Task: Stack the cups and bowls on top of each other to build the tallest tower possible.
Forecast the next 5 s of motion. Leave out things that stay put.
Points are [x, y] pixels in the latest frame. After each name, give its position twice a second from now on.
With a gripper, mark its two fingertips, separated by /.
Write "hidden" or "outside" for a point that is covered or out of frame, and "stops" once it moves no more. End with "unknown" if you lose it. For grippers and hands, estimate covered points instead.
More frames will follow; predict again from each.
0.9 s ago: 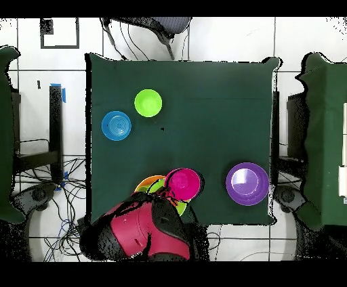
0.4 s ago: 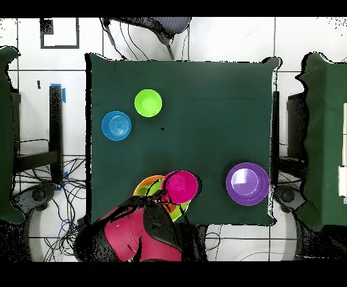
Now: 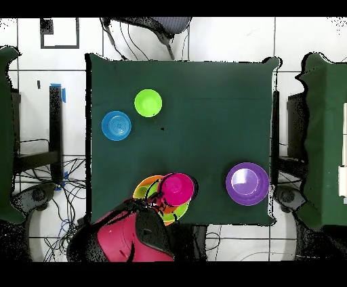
small pink bowl: [177, 189] [175, 191] [178, 195] [180, 199] [179, 203] [176, 206] [174, 206] [173, 206] [172, 207] stops
gripper: [159, 194]/[159, 194] [157, 196]/[157, 196] [161, 199]/[161, 199] [163, 203]/[163, 203] [162, 208]/[162, 208] [159, 209]/[159, 209] [158, 210]/[158, 210] [158, 209]/[158, 209] [156, 211]/[156, 211] stops

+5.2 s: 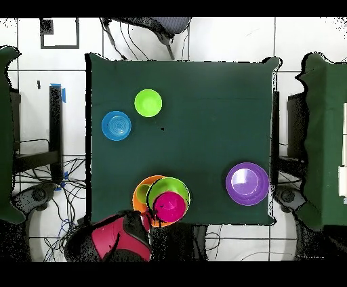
small pink bowl: [170, 207] [174, 207] [175, 208] [177, 209] [177, 210] [185, 216] [205, 221] [207, 218] stops
large green bowl: [169, 199] [171, 200] [171, 201] [172, 202] [172, 202] [176, 206] [176, 212] stops
orange cup: hidden hidden hidden [173, 204] [173, 205] [178, 208] [181, 214] stops
gripper: [153, 211]/[155, 211] [150, 212]/[160, 213] [151, 213]/[161, 213] [150, 212]/[160, 213] [150, 211]/[160, 211] [150, 209]/[160, 209] stops

